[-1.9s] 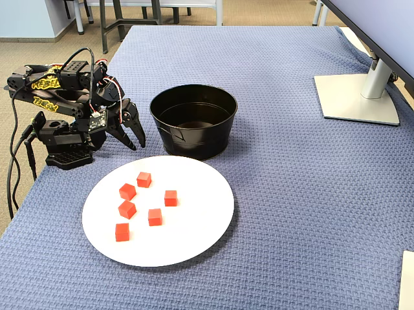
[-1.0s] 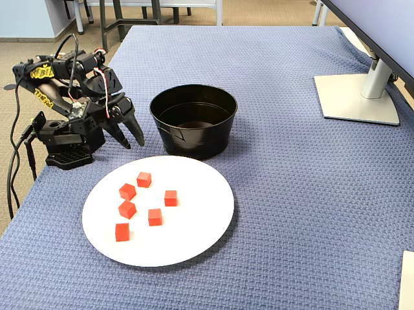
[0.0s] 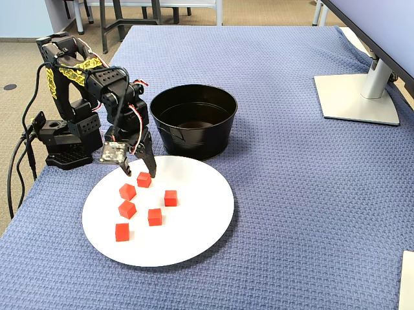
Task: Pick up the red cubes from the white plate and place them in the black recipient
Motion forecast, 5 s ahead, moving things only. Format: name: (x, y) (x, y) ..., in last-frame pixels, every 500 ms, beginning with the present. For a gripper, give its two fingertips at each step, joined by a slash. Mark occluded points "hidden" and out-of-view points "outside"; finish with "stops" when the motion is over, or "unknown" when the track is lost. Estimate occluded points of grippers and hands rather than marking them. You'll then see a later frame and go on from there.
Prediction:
red cube: (144, 180) (144, 180) (145, 172) (146, 160) (148, 148) (162, 137) (184, 127) (197, 121) stops
gripper: (133, 179)/(145, 180) (134, 186)/(146, 187) (135, 188)/(143, 188) (136, 184)/(139, 185) (135, 174)/(138, 175) (170, 107)/(172, 106) (181, 95)/(201, 85) (126, 168)/(146, 159) (115, 186)/(130, 174) (119, 200)/(132, 189) (120, 204)/(129, 197)

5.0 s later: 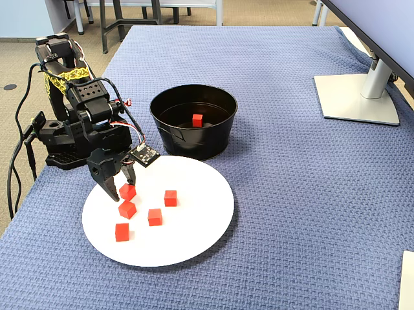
red cube: (127, 192) (124, 194) (150, 167) (176, 140) (191, 123) (191, 123) (191, 123) (191, 123) (191, 123) (186, 123) (182, 122)
red cube: (127, 209) (127, 209) (127, 209) (127, 209) (127, 209) (127, 209) (126, 209) (142, 173) (173, 118) (199, 116) (207, 129)
gripper: (120, 204)/(129, 197) (122, 201)/(124, 200) (148, 128)/(150, 126) (177, 97)/(192, 83) (144, 168)/(157, 167) (123, 201)/(134, 207) (121, 211)/(131, 215) (133, 189)/(135, 190) (179, 108)/(181, 108) (176, 117)/(201, 108) (148, 191)/(170, 192)

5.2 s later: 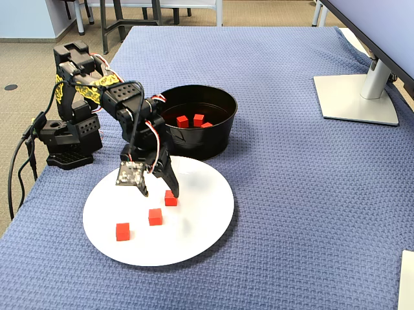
red cube: (199, 120) (199, 120) (199, 120) (199, 120) (199, 120) (201, 120) (209, 121) stops
red cube: (171, 198) (171, 198) (171, 198) (170, 195) (172, 171) (186, 106) (195, 127) stops
gripper: (150, 200)/(168, 201) (161, 203)/(175, 204) (170, 194)/(183, 195) (168, 201)/(178, 202) (167, 182)/(170, 182) (185, 96)/(187, 95) (172, 130)/(195, 120) (147, 196)/(166, 189) (143, 221)/(157, 218) (145, 226)/(158, 225) (149, 222)/(160, 221)

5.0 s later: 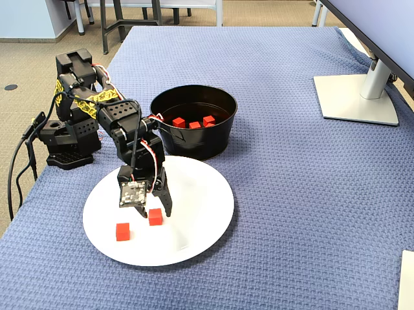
red cube: (155, 217) (164, 185) (173, 158) (180, 140) (188, 121) stops
red cube: (122, 232) (122, 232) (122, 232) (122, 232) (122, 232) (122, 232) (122, 232) (121, 232) (131, 214) (157, 171) (182, 129)
gripper: (149, 222)/(160, 221) (153, 217)/(155, 217) (189, 124)/(191, 123) (184, 97)/(202, 86) (148, 170)/(172, 163) (116, 209)/(137, 205) (110, 230)/(130, 226) (112, 238)/(127, 236) (112, 238)/(115, 238) (153, 163)/(155, 162) (173, 109)/(191, 100)

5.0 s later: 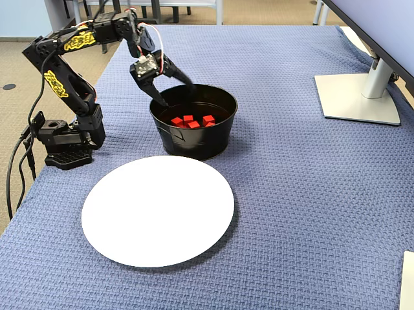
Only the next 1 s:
gripper: (173, 109)/(191, 100) (154, 131)/(155, 131) (143, 142)/(143, 142)

